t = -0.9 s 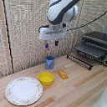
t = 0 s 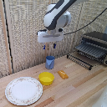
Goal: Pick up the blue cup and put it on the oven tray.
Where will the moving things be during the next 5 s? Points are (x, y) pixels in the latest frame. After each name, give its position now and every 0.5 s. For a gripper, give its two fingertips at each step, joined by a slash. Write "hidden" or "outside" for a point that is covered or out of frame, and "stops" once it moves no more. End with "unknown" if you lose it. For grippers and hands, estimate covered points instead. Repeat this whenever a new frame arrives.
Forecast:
blue cup: (50, 63) (50, 63) (50, 63) (50, 63) (49, 63) (50, 63) (52, 53) (53, 42) (63, 32) (72, 30) (80, 34)
gripper: (54, 47)/(45, 48) (61, 50)/(52, 51) (61, 55)/(53, 56) (60, 61)/(51, 62) (57, 63)/(53, 63) (55, 63)/(54, 63) (56, 55)/(56, 55) (58, 43)/(58, 42) (67, 32)/(67, 32) (77, 31)/(76, 31) (85, 36)/(85, 36)

